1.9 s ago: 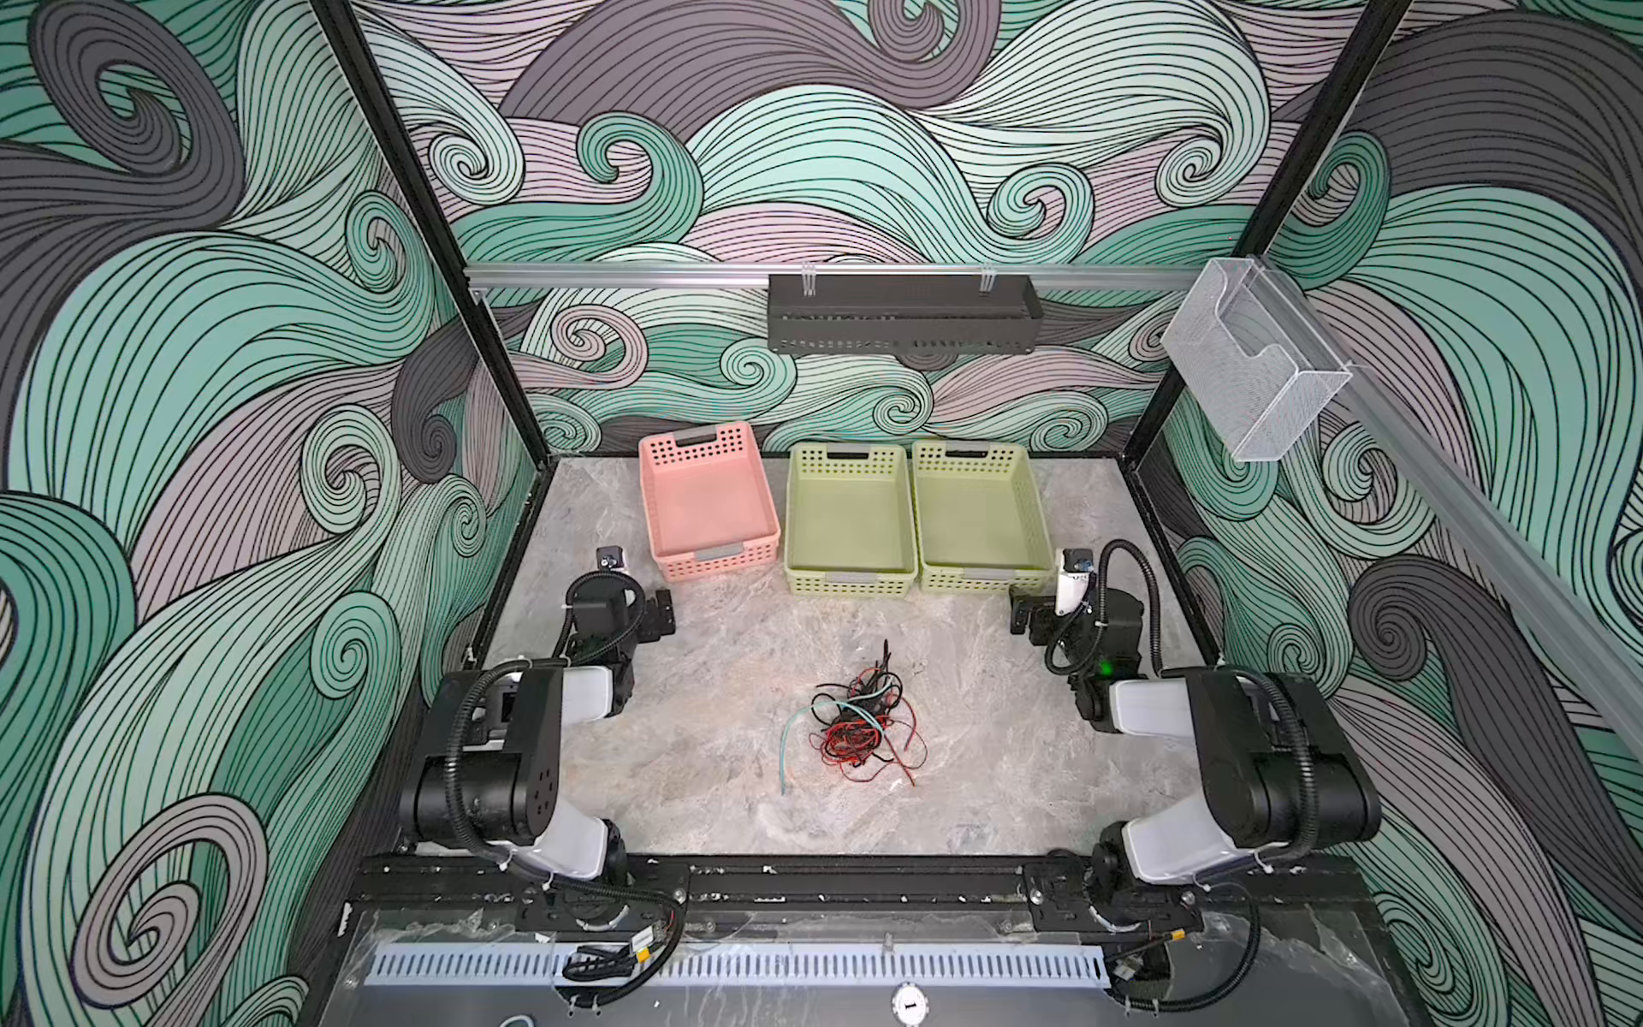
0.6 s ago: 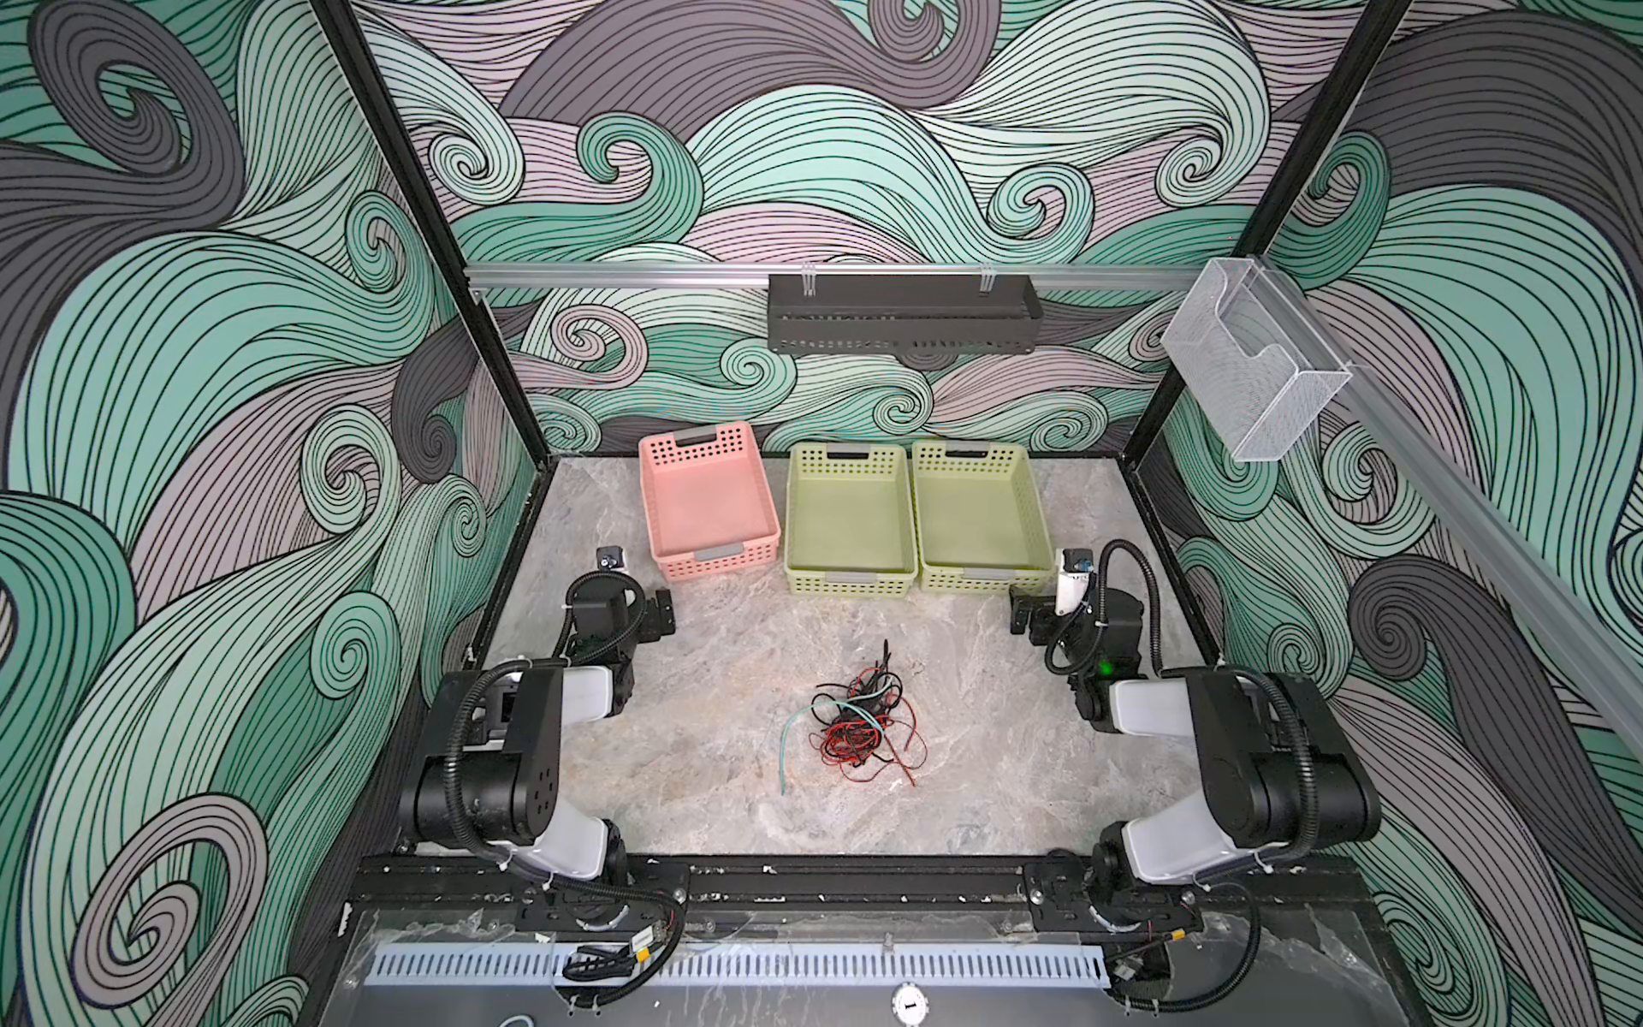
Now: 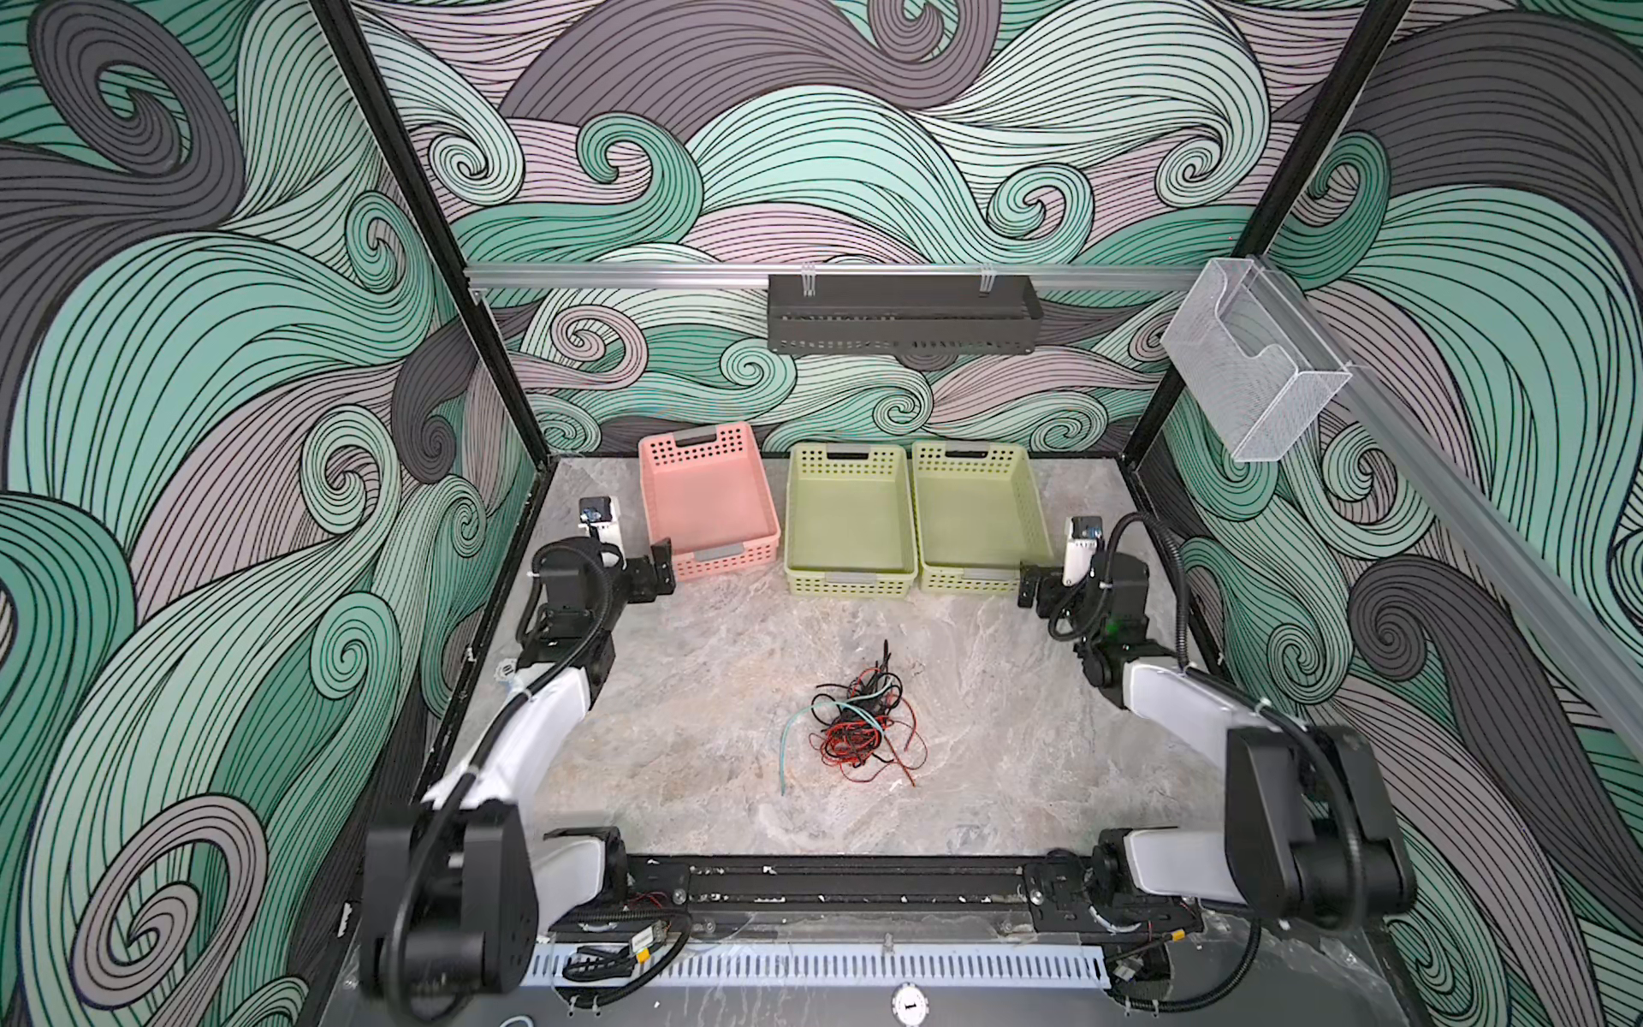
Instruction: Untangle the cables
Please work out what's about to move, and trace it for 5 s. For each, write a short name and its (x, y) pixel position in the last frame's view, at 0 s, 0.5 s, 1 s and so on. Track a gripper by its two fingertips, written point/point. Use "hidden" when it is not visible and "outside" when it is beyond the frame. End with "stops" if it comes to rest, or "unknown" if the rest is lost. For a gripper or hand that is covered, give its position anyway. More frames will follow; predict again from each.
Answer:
green cable: (829, 727) (829, 727) (829, 727) (829, 727) (829, 727) (829, 733) (829, 734) (825, 740) (871, 738) (911, 738) (893, 723)
red cable: (878, 737) (878, 737) (878, 737) (878, 737) (876, 737) (877, 729) (876, 729) (872, 733) (880, 712) (887, 693) (884, 687)
red cable: (857, 734) (857, 734) (857, 734) (857, 734) (857, 734) (859, 734) (860, 734) (860, 738) (873, 714) (881, 693) (874, 689)
thin red wire: (863, 727) (863, 727) (863, 727) (863, 727) (863, 727) (863, 727) (863, 727) (863, 730) (877, 712) (887, 696) (880, 690)
left gripper: (667, 542)/(670, 583) (659, 576)/(657, 634) (643, 603)/(648, 659) (682, 639)/(678, 679) (708, 651)/(692, 687) (713, 652)/(693, 688) (723, 652)/(703, 690) (730, 654)/(708, 693) (729, 658)/(707, 695) (737, 665)/(715, 701) (767, 668)/(748, 701)
right gripper: (1022, 567)/(1022, 603) (1030, 555)/(1035, 584) (966, 630)/(984, 656) (937, 730)/(960, 755) (906, 731)/(919, 757) (888, 661)/(896, 689) (888, 677)/(901, 711) (866, 705)/(879, 735) (883, 683)/(897, 713) (905, 694)/(922, 725) (886, 748)/(908, 783)

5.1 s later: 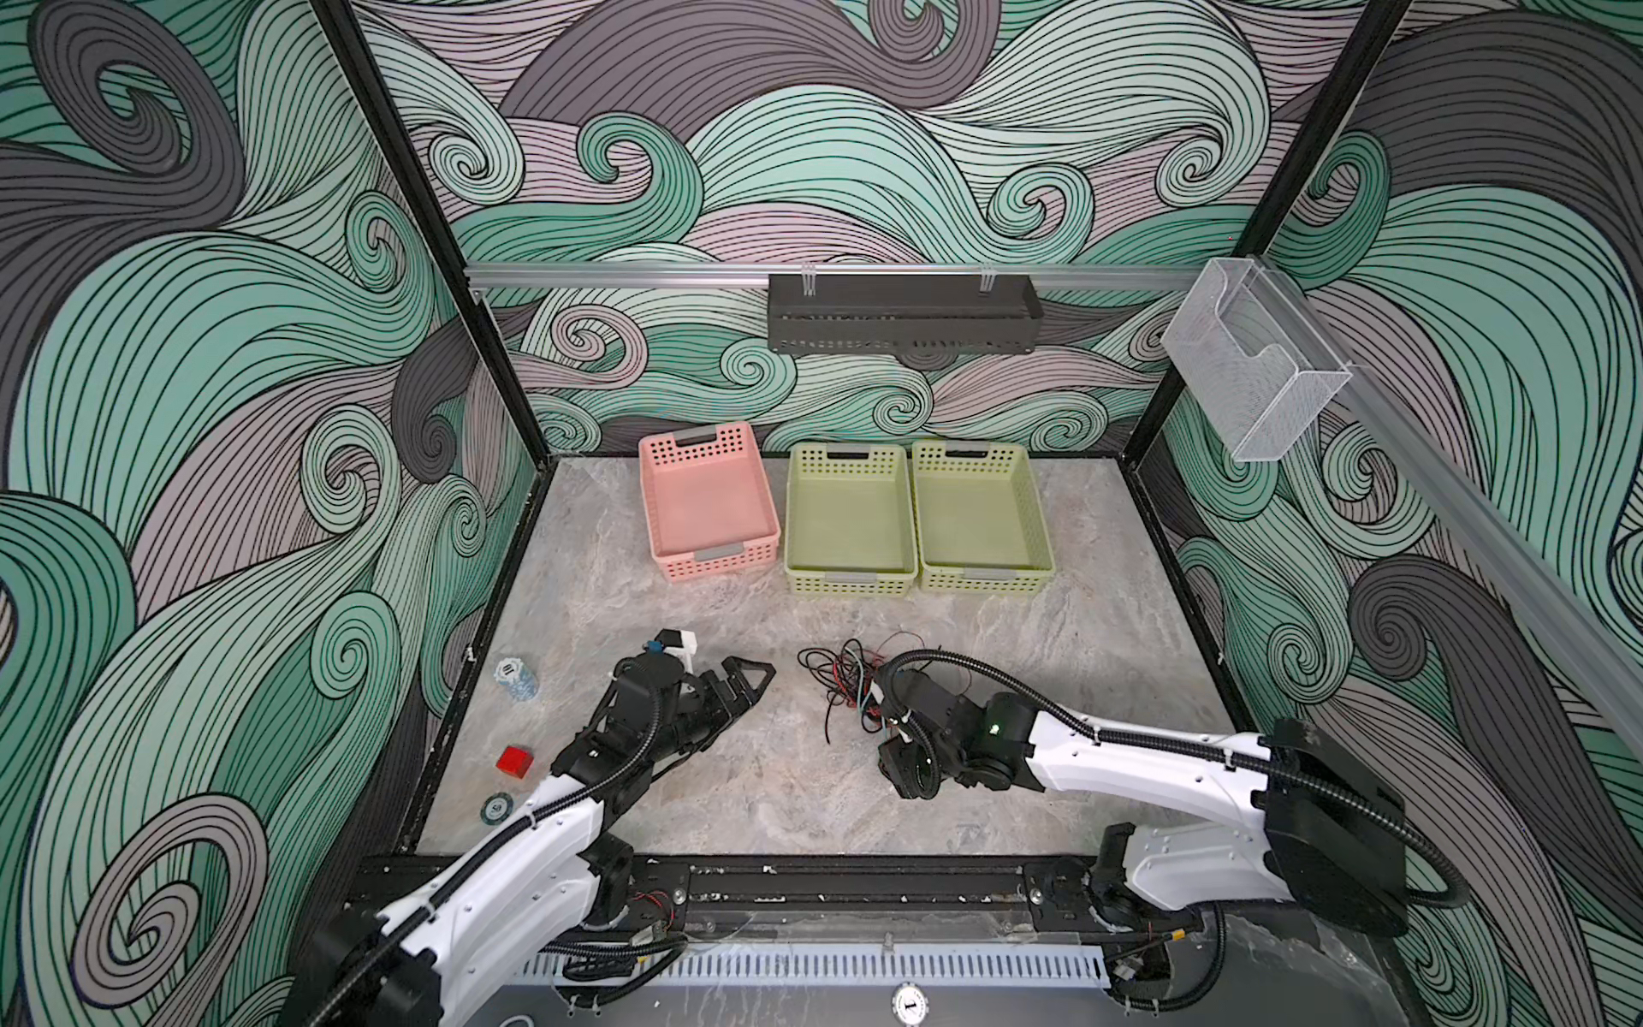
green cable: (888, 719) (880, 701) (900, 695) (907, 662) (911, 606) (924, 547) (870, 498) (876, 480) (841, 446) (821, 424) (905, 434)
red cable: (883, 686) (888, 678) (881, 688) (894, 679) (911, 647) (927, 693) (909, 693) stops
red cable: (873, 688) (873, 683) (873, 688) (889, 681) (906, 647) (919, 686) (904, 696) stops
black cable: (850, 683) (850, 683) (854, 687) (865, 687) (888, 655) (888, 673) (893, 701) stops
thin red wire: (878, 688) (878, 683) (881, 689) (894, 683) (911, 644) (924, 675) (909, 691) stops
left gripper: (773, 668)/(755, 701) (809, 668)/(796, 696) (804, 661)/(791, 689) (815, 668)/(802, 694) (819, 668)/(806, 696) (814, 665)/(801, 696) (806, 665)/(791, 701) (780, 656)/(769, 699) (742, 663)/(732, 712) (724, 677)/(716, 728) (735, 680)/(727, 732)
right gripper: (880, 757)/(904, 793) (878, 757)/(899, 796) (909, 711)/(921, 736) (910, 629)/(920, 652) (914, 578)/(922, 598) (929, 488)/(937, 506) (906, 411)/(914, 426) (888, 381)/(896, 397) (853, 339)/(861, 354) (848, 323)/(856, 338) (927, 316)/(929, 334)

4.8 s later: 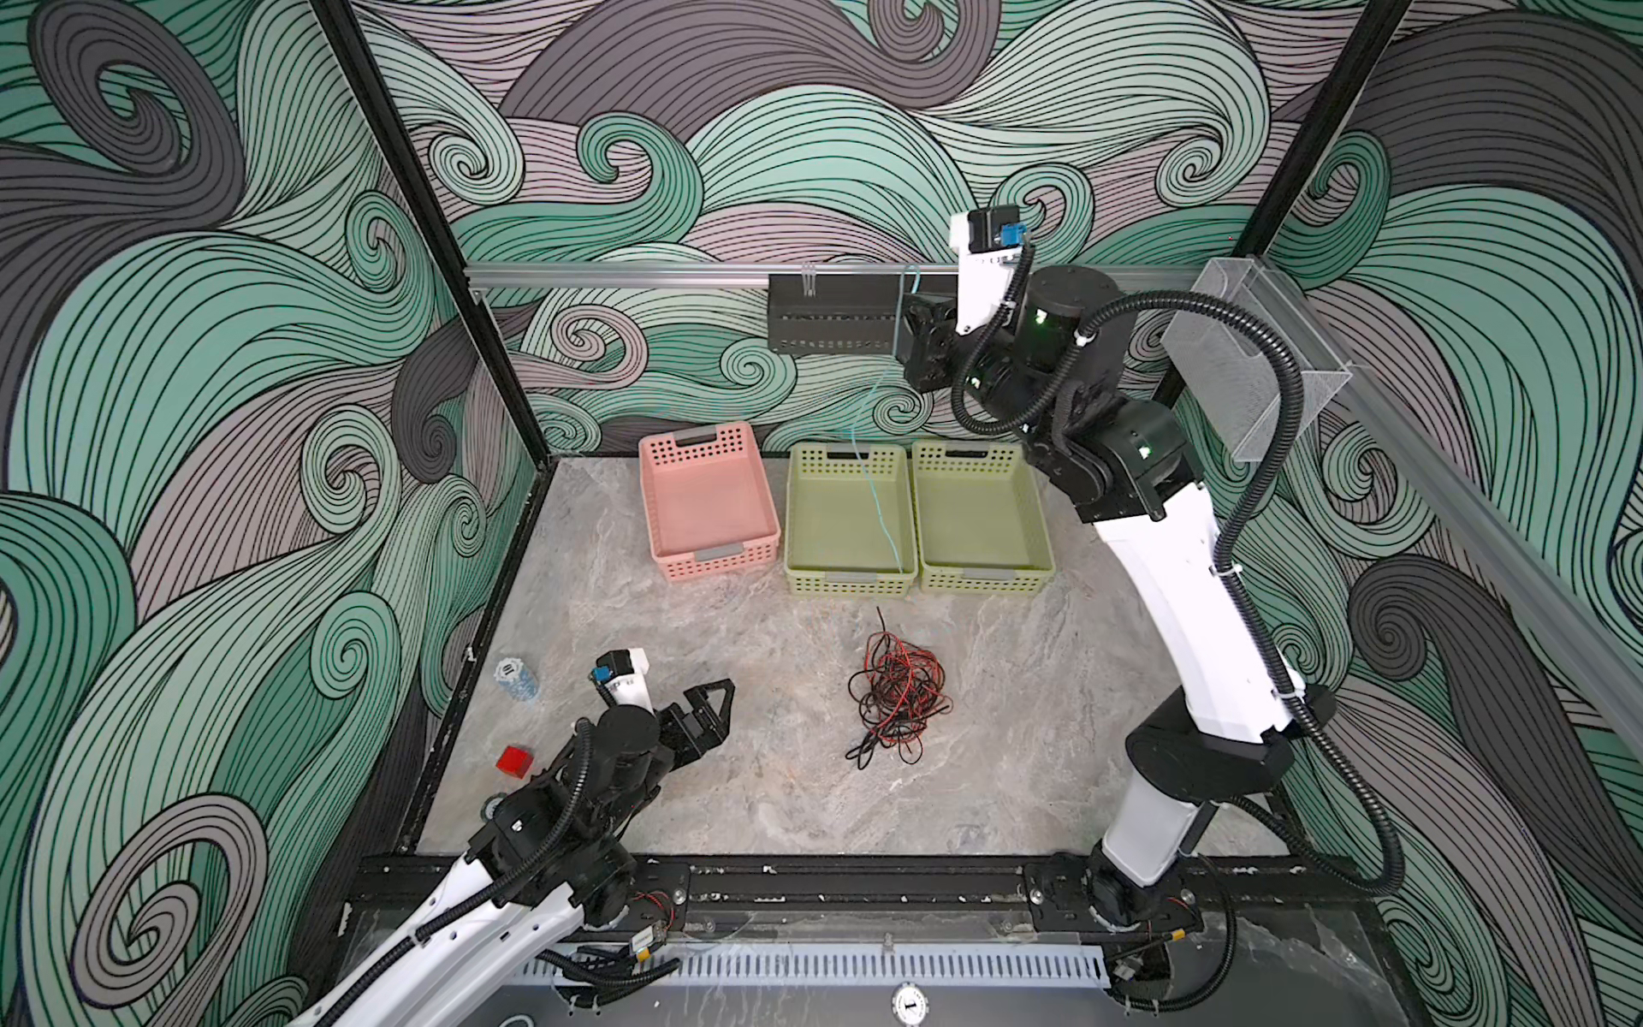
green cable: (880, 429) (942, 443) (968, 488) (960, 507) (952, 526) (950, 529) (950, 529) (950, 529) (950, 529) hidden hidden
red cable: (906, 688) (906, 688) (906, 688) (906, 688) (906, 688) (906, 688) (905, 688) (900, 682) (921, 667) (902, 626) (875, 580)
red cable: (901, 691) (901, 691) (901, 691) (901, 691) (901, 691) (901, 691) (899, 691) (895, 689) (925, 692) (903, 693) (865, 691)
black cable: (893, 698) (893, 698) (893, 698) (893, 698) (893, 698) (893, 698) (892, 700) (889, 705) (911, 717) (896, 720) (868, 723)
thin red wire: (906, 686) (906, 686) (906, 686) (906, 686) (906, 686) (906, 686) (905, 686) (900, 684) (929, 689) (907, 688) (870, 686)
left gripper: (732, 680)/(724, 732) (740, 680)/(733, 732) (747, 680)/(742, 732) (759, 683)/(752, 730) (770, 686)/(763, 729) (830, 694)/(822, 725) (854, 700)/(846, 726) (841, 692)/(831, 721) (850, 658)/(834, 698) (874, 647)/(858, 686) (890, 636)/(877, 671)
right gripper: (906, 306)/(909, 324) (959, 332)/(959, 350) (973, 403)/(973, 421) (964, 474)/(972, 503) (955, 544)/(970, 585) (927, 657)/(949, 695) (915, 688)/(934, 722) (915, 672)/(927, 694) (913, 606)/(921, 618) (897, 540)/(904, 550) (886, 487)/(894, 499)

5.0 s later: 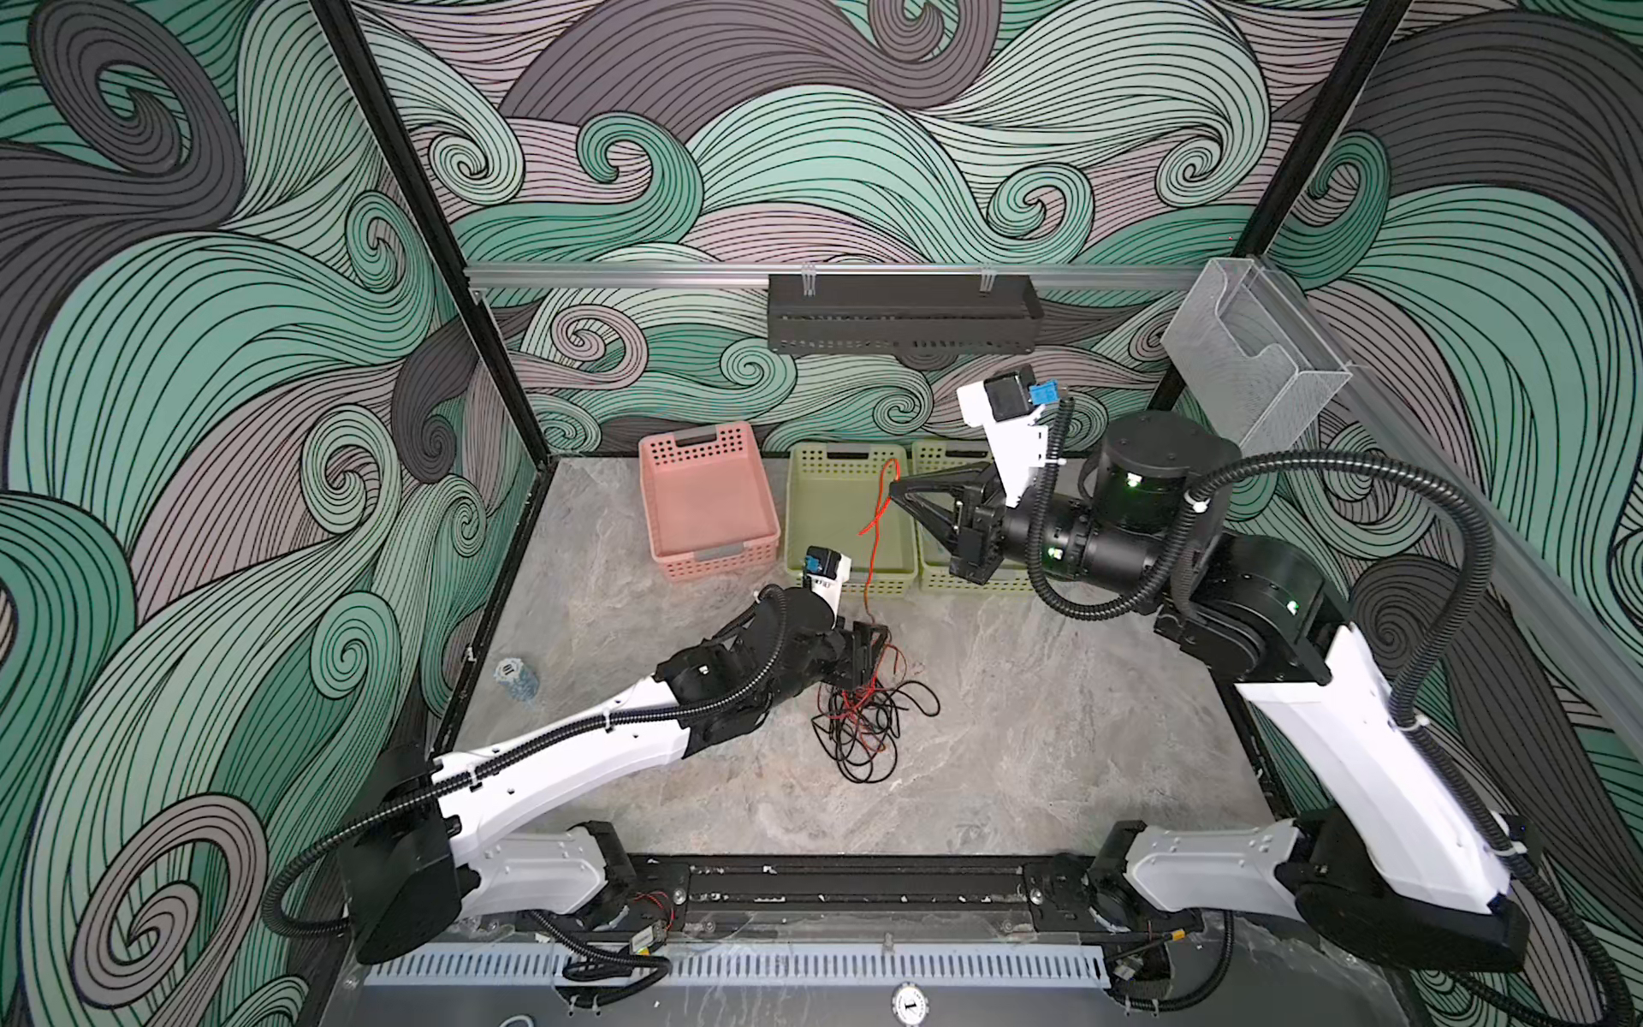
red cable: (875, 578) (891, 545) (927, 511) (873, 518) (821, 549) (788, 581) (778, 570) (796, 516) (814, 462) (848, 457) (854, 504)
red cable: (865, 691) (857, 689) (834, 629) (818, 631) stops
black cable: (868, 724) (866, 726) (860, 660) (841, 651) stops
thin red wire: (870, 686) (863, 684) (839, 624) (828, 626) stops
left gripper: (888, 632)/(875, 668) (886, 607)/(877, 639) (860, 490)/(855, 513) (868, 427)/(862, 446) (844, 425)/(836, 443) (809, 466)/(800, 485) (801, 508)/(780, 557) (757, 569)/(744, 622) (714, 630)/(707, 687) (693, 662)/(691, 721) (703, 662)/(701, 720)
right gripper: (888, 485)/(896, 498) (933, 487)/(938, 500) (991, 565)/(1037, 644) (910, 565)/(942, 628) (862, 555)/(894, 609) (831, 544)/(873, 592) (824, 516)/(837, 531) (847, 461)/(856, 481) (871, 407)/(875, 430) (887, 406)/(890, 429) (872, 459)/(876, 481)

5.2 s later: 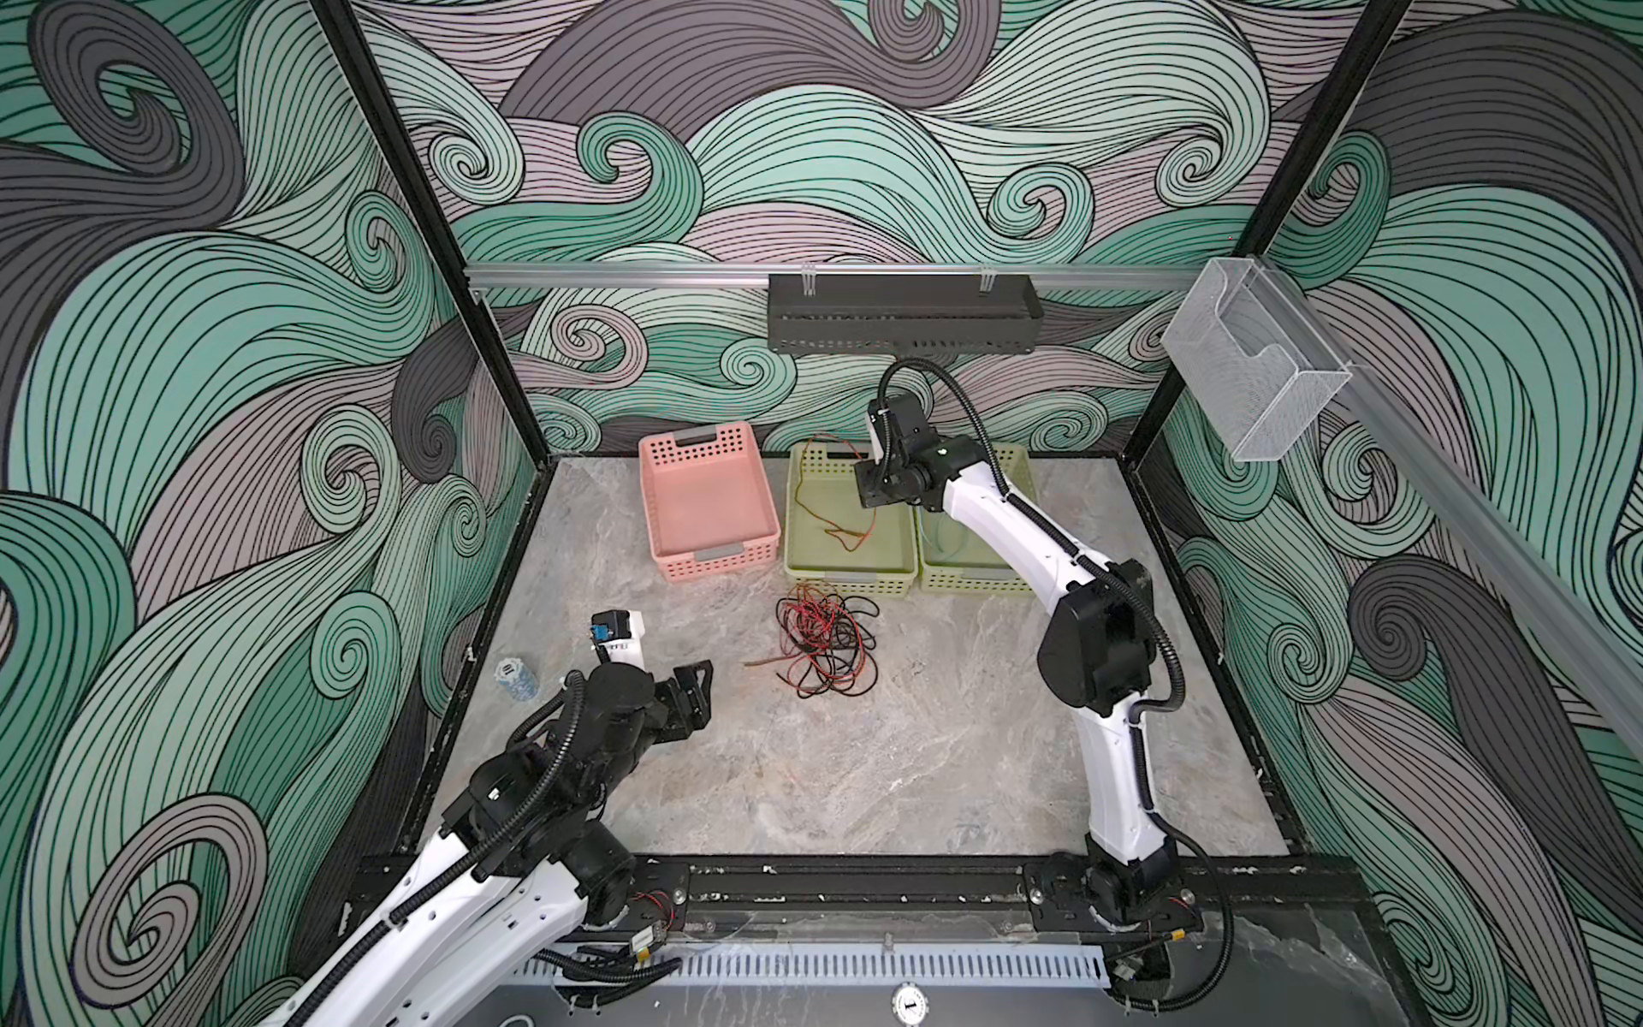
red cable: (809, 632) (809, 632) (809, 632) (809, 632) (809, 632) (803, 638) (782, 680) (757, 788) (757, 788) (757, 788) (761, 775)
black cable: (832, 647) (832, 647) (832, 647) (832, 647) (832, 649) (821, 662) (805, 696) stops
thin red wire: (821, 626) (821, 626) (821, 626) (821, 626) (821, 626) (821, 631) (850, 654) (868, 665) stops
left gripper: (709, 662)/(706, 719) (737, 662)/(734, 711) (771, 660)/(768, 698) (793, 658)/(791, 693) (803, 659)/(800, 691) (770, 662)/(768, 687) (728, 580)/(704, 651) (728, 495)/(705, 586) (782, 664)/(769, 707) (805, 681)/(795, 718) (820, 683)/(810, 705)
right gripper: (860, 478)/(865, 501) (899, 431)/(904, 467) (880, 569)/(897, 608) (861, 621)/(875, 655) (853, 648)/(862, 677) (865, 652)/(871, 672) (890, 656)/(893, 674) (898, 661)/(904, 678) (893, 670)/(904, 689) stops

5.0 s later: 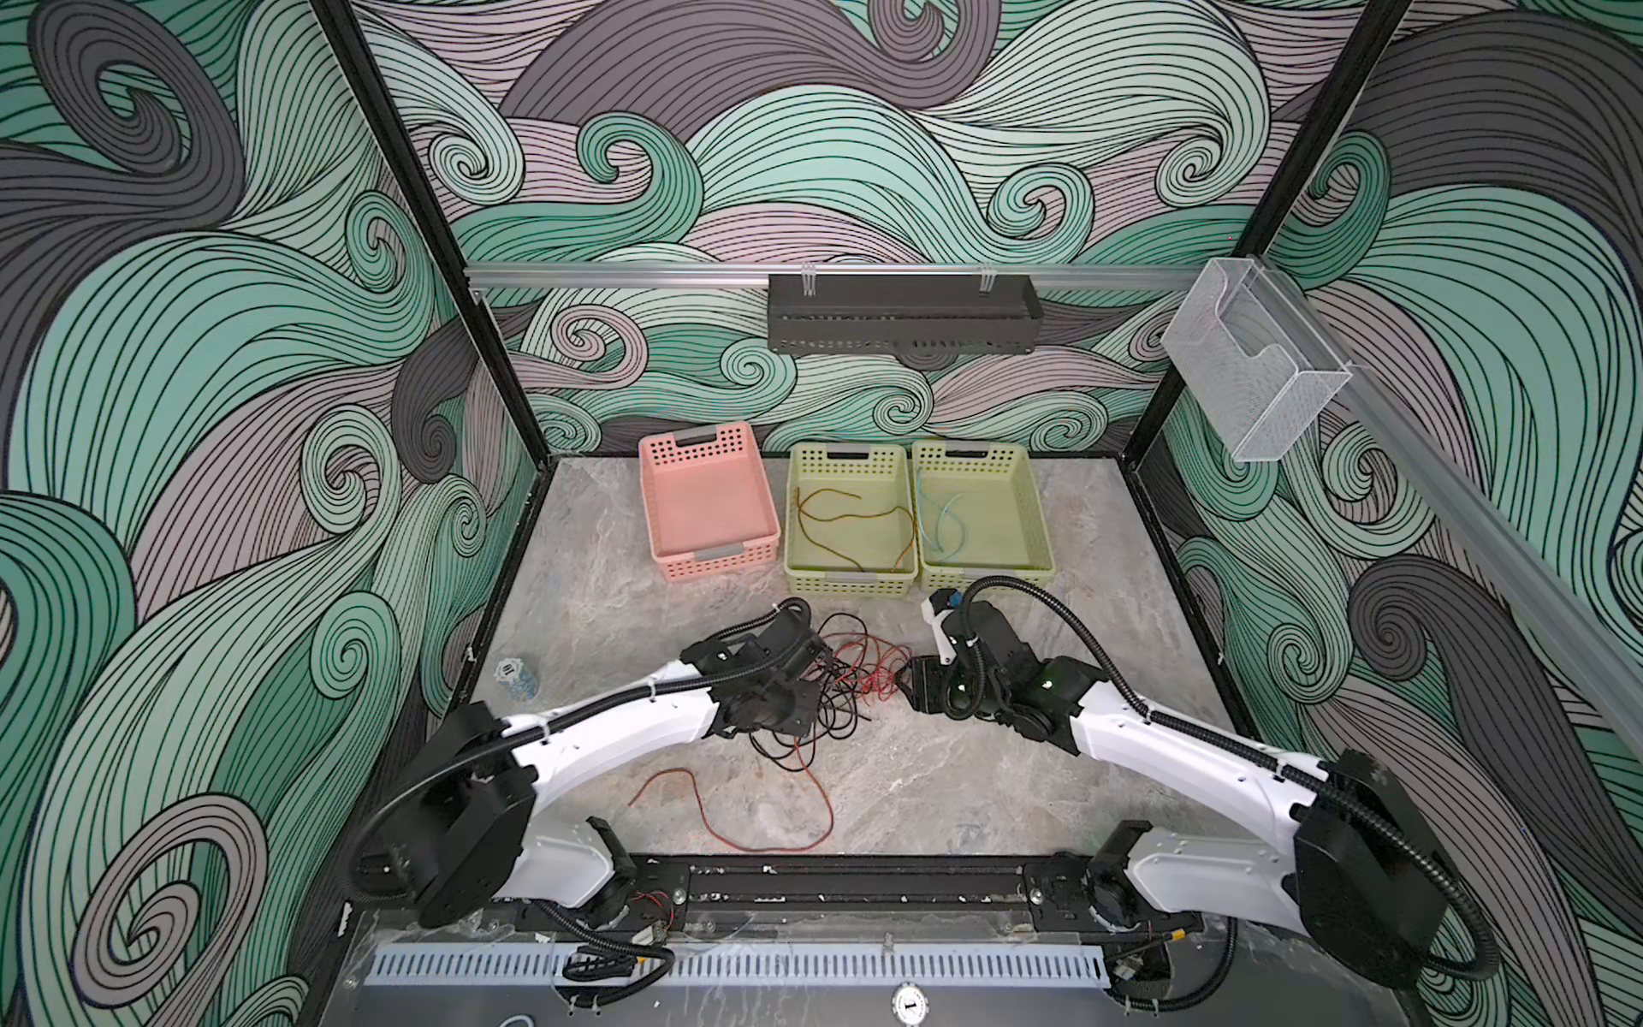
red cable: (760, 783) (778, 665) (802, 482) (859, 477) (869, 478) (852, 529) stops
left gripper: (824, 688)/(814, 711) (757, 603)/(752, 624) (760, 415)/(752, 436) (858, 401)/(851, 419) (876, 404)/(869, 423) (853, 489)/(844, 514) (861, 499)/(846, 542) (842, 580)/(829, 619) (823, 660)/(811, 696) (809, 700)/(799, 730) (804, 683)/(796, 706)
right gripper: (896, 673)/(909, 698) (901, 668)/(922, 703) (913, 646)/(941, 694) (947, 654)/(973, 708) (959, 663)/(984, 719) (962, 669)/(985, 722) (955, 672)/(978, 722) (930, 667)/(952, 711) (906, 663)/(927, 700) (891, 661)/(911, 694) (891, 662)/(911, 696)

